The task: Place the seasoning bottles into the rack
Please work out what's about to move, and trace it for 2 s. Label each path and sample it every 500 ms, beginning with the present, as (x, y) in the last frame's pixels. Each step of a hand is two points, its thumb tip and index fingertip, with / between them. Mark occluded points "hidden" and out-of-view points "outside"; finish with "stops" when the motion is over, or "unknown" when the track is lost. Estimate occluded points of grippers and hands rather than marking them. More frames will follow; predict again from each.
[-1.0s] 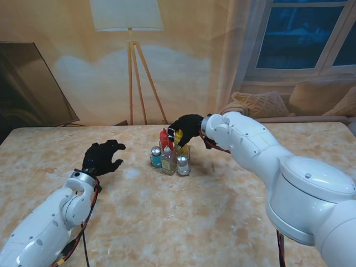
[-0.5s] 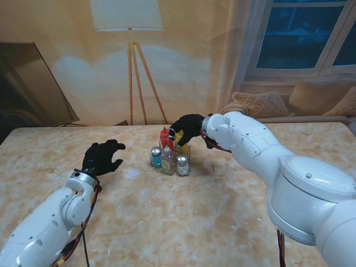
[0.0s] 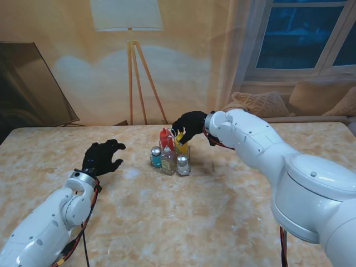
left hand: (122, 161)/(125, 148) (123, 161)/(126, 148) (126, 161)/(129, 149) (130, 162)/(132, 151) (133, 163)/(135, 151)
right hand: (180, 145)/(175, 135) (200, 133)/(196, 122) (216, 136)/(214, 126) (224, 146)/(224, 138) (225, 154)/(227, 147)

